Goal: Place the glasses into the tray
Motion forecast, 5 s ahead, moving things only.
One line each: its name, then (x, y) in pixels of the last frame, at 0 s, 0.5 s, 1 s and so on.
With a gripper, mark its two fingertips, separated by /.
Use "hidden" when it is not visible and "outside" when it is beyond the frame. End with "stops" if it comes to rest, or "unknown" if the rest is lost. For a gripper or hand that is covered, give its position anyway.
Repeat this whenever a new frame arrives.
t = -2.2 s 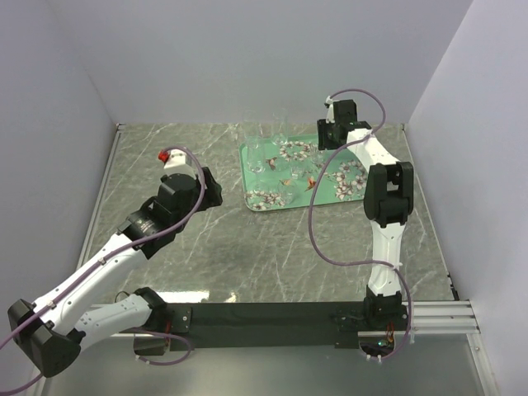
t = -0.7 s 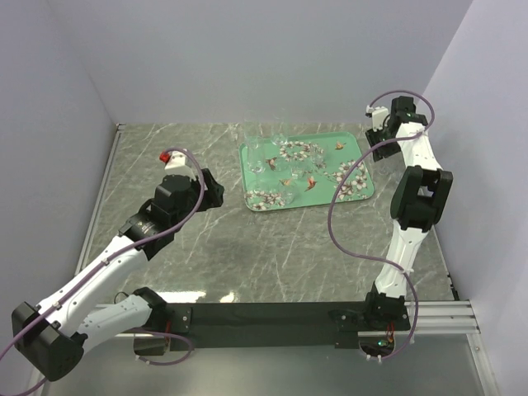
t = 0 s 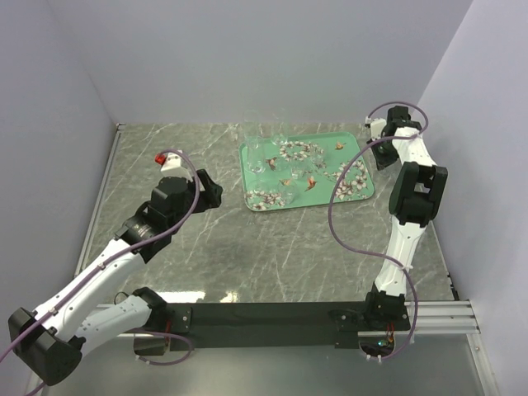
small clear glass: (384, 167) (384, 165) (367, 152) (342, 158) (338, 161) stops
robot's left gripper: (198, 191)/(221, 187) (198, 192)/(220, 188) (198, 192)/(220, 188) (198, 193)/(220, 188) (197, 195)/(219, 190) (196, 195)/(221, 190) (214, 190)/(239, 189) (232, 187)/(255, 187) (237, 190)/(259, 188) stops
robot's right gripper: (379, 169)/(380, 169) (379, 164)/(379, 164) (357, 153)/(357, 153) (335, 160)/(336, 160) (335, 164)/(338, 159) (340, 160)/(346, 153) (355, 175)/(362, 168) (379, 195)/(388, 190) (388, 204)/(397, 198) (392, 210)/(401, 204) (392, 216)/(396, 213)

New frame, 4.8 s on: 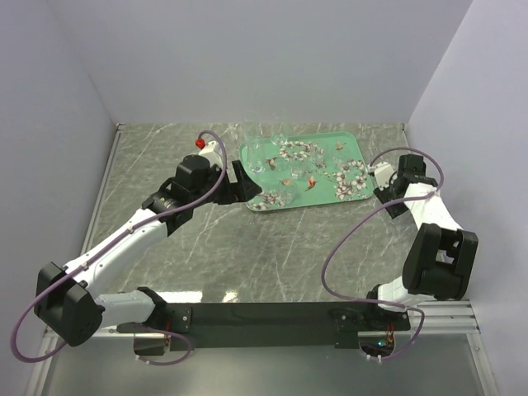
small clear glass: (395, 214) (391, 206) (382, 194) (334, 181) (322, 178) stops
robot's left gripper: (238, 191)/(260, 189) (239, 192)/(261, 190) (238, 190)/(261, 190) (228, 189)/(251, 189) (219, 195)/(242, 194) (217, 194)/(241, 192) (216, 194)/(240, 192) (214, 192)/(239, 190) (217, 187)/(243, 184) (219, 189)/(244, 187) (220, 191)/(245, 188)
robot's right gripper: (391, 215)/(398, 210) (393, 215)/(393, 215) (377, 186)/(377, 186) (333, 181)/(333, 181) (323, 180)/(323, 180) (322, 182)/(322, 179) (321, 177)/(324, 169) (349, 155)/(357, 149) (384, 166)/(394, 163) (391, 172)/(401, 169) (392, 168)/(402, 165)

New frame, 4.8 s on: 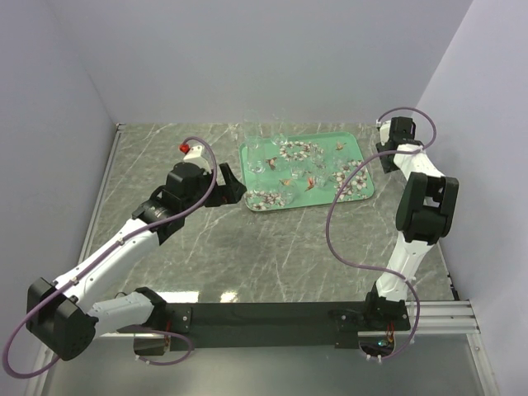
small clear glass: (401, 177) (401, 177) (401, 177) (401, 177) (394, 173) (365, 171) (347, 176) stops
robot's left gripper: (220, 190)/(245, 188) (220, 190)/(245, 188) (220, 190)/(245, 187) (220, 190)/(245, 187) (218, 188)/(243, 185) (212, 189)/(237, 186) (200, 190)/(226, 184) (185, 189)/(211, 179) (168, 172)/(195, 161) (144, 167)/(172, 154) (140, 166)/(168, 154)
robot's right gripper: (391, 170)/(401, 167) (396, 169)/(406, 166) (399, 172)/(404, 170) (400, 174)/(400, 174) (390, 169)/(390, 169) (359, 163)/(359, 163) (342, 176)/(342, 176) (341, 179)/(345, 175) (346, 165)/(357, 157) (367, 147)/(395, 141) (385, 153)/(416, 157)

